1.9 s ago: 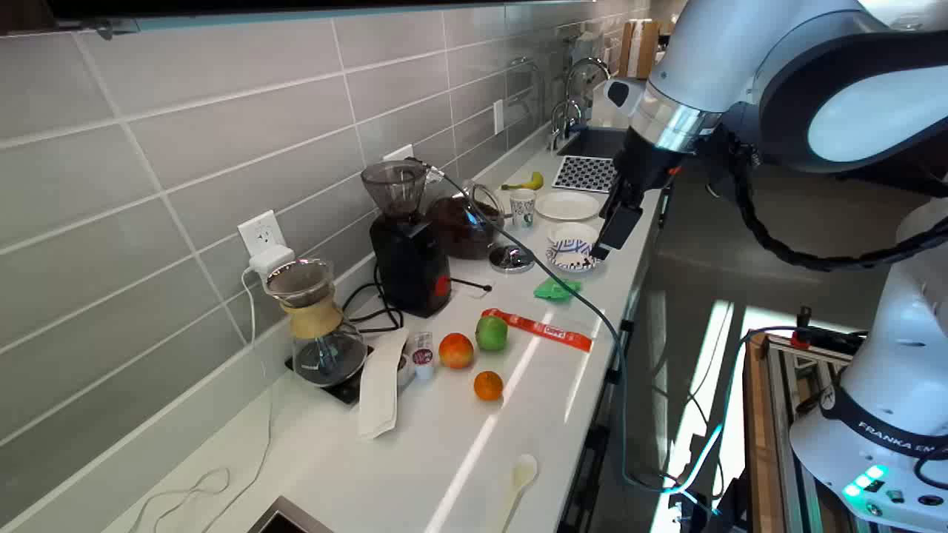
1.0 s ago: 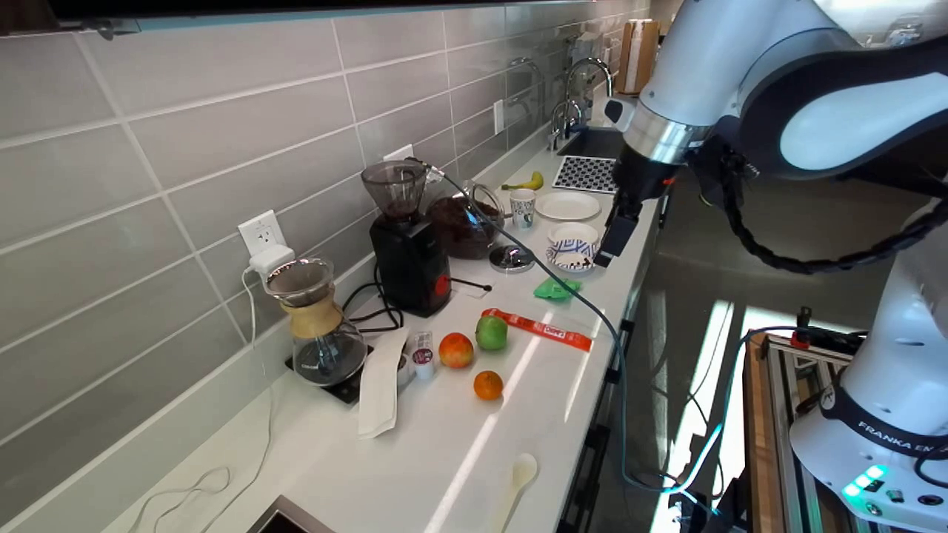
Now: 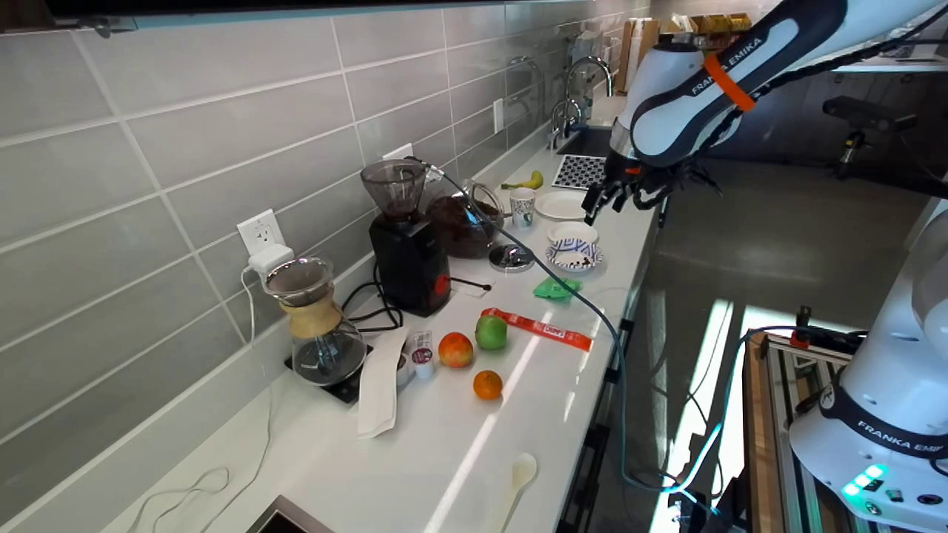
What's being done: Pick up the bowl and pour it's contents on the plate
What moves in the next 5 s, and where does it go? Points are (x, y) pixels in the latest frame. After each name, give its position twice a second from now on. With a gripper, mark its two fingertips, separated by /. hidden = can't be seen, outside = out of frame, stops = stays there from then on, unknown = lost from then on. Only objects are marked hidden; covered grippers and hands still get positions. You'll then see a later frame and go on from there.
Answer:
gripper: (615, 212)/(590, 225) (614, 208)/(587, 218) (613, 206)/(587, 217) (609, 205)/(585, 218) (602, 212)/(584, 227) (595, 222)/(577, 235) (587, 231)/(569, 243) (584, 235)/(568, 246) (575, 243)/(570, 247) stops

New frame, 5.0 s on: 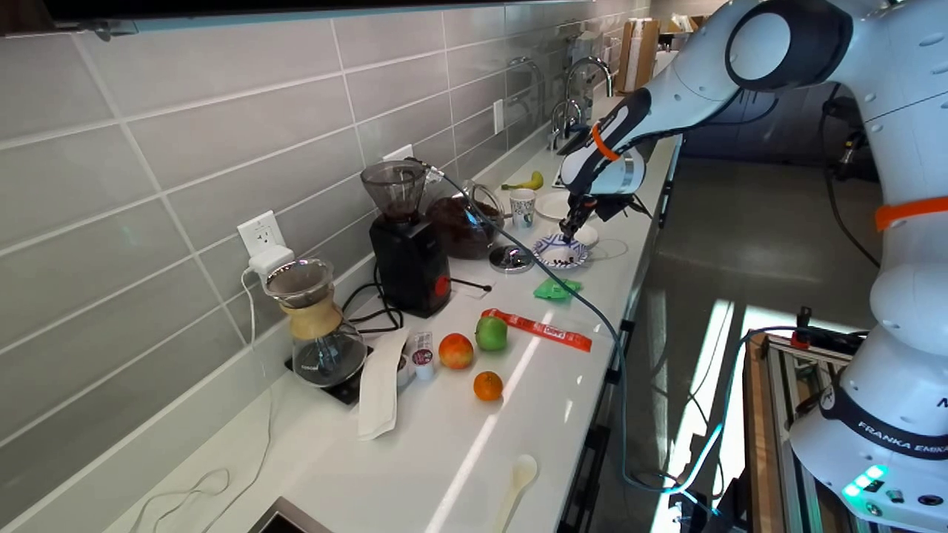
blue patterned paper bowl: (561, 252) (562, 233) (572, 215) (577, 203) (585, 201) (580, 199) (576, 195) (575, 191) (573, 186) stops
dark coffee beans: (561, 262) (561, 246) (570, 230) (575, 220) (582, 218) (576, 215) (571, 211) (570, 206) (569, 202) (570, 201) (571, 213)
gripper: (568, 242)/(567, 242) (572, 219)/(571, 219) (581, 200)/(581, 200) (589, 188)/(588, 188) (597, 184)/(597, 184) (590, 182)/(590, 183) (589, 179)/(588, 180) (586, 174)/(585, 175) (585, 171)/(585, 172) stops

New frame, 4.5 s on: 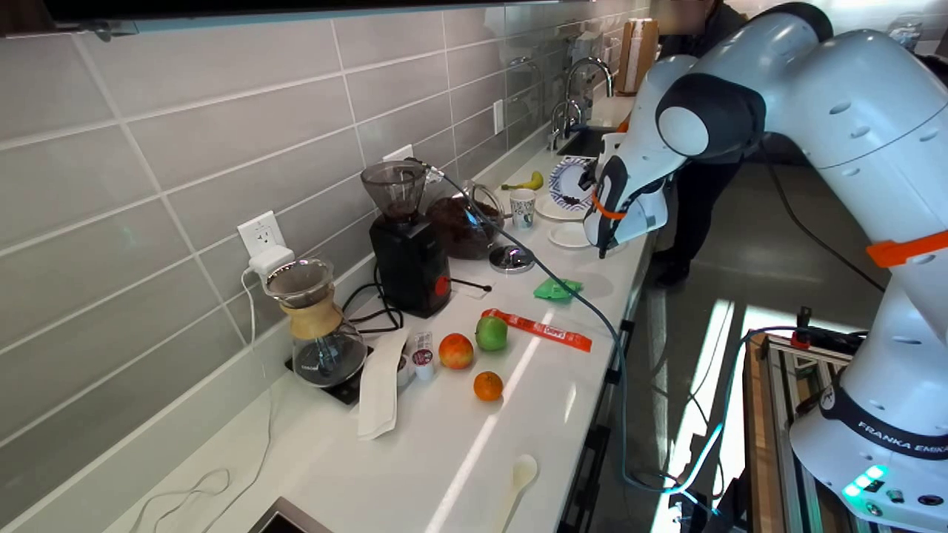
dark coffee beans: (570, 200) (571, 212) (573, 224) (573, 233) stops
gripper: (587, 169)/(586, 170) (586, 166)/(585, 167) (589, 163)/(589, 164) (589, 164)/(588, 165) (588, 161)/(587, 162) (588, 159)/(588, 160) (589, 159)/(588, 160) (589, 159)/(589, 160) (589, 153)/(588, 154) (587, 148)/(586, 150) (602, 155)/(601, 156)

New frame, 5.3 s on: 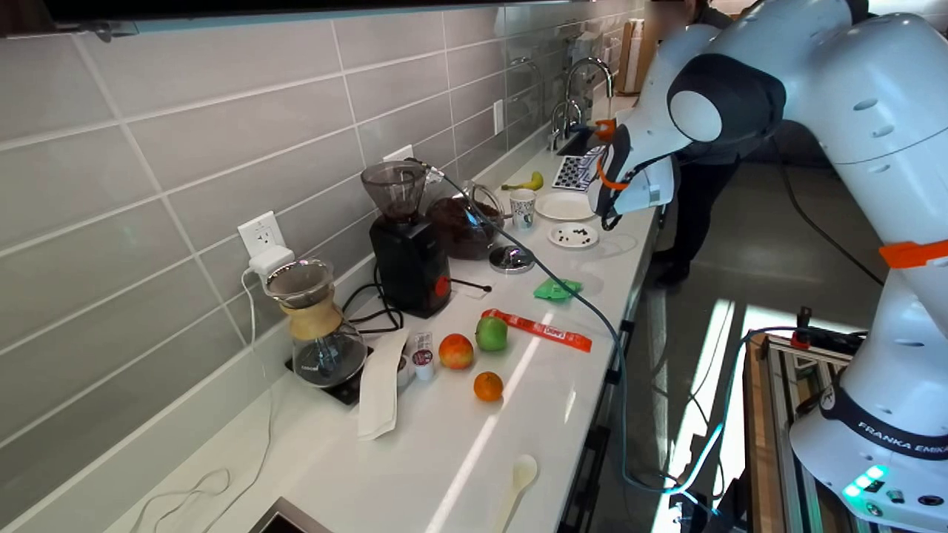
blue patterned paper bowl: (597, 169) (608, 177) (605, 188) (601, 198) (596, 209) (591, 219) (587, 230) (576, 240) (573, 245) (570, 249) (570, 261)
gripper: (614, 155)/(613, 156) (620, 163)/(619, 164) (620, 174)/(619, 175) (616, 183)/(615, 184) (611, 193)/(611, 194) (609, 209)/(608, 209) (602, 218)/(601, 218) (592, 230)/(591, 230) (589, 236)/(588, 237) (587, 240)/(586, 241) (588, 245)/(582, 246)

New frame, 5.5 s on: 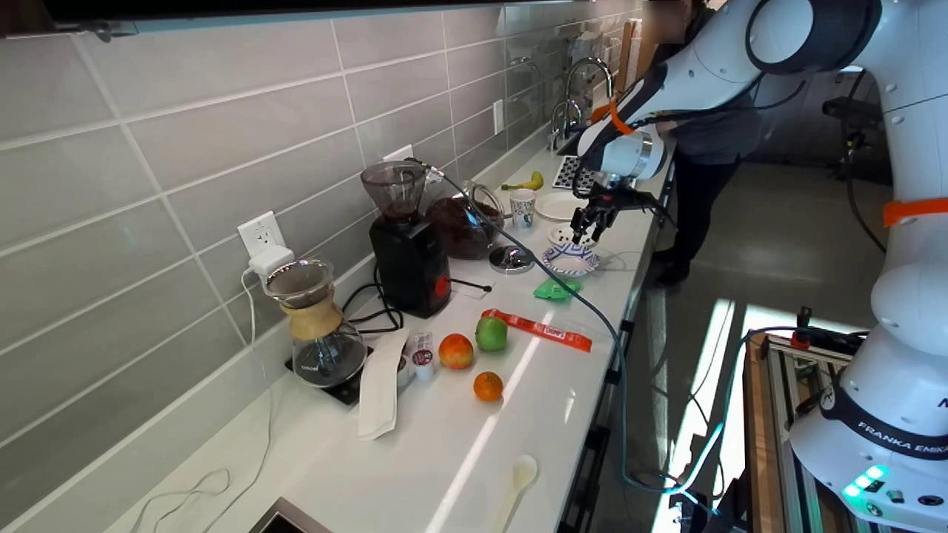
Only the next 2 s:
gripper: (594, 240)/(577, 243) (599, 221)/(578, 227) (601, 199)/(584, 209) (598, 182)/(586, 197) (600, 178)/(589, 194)

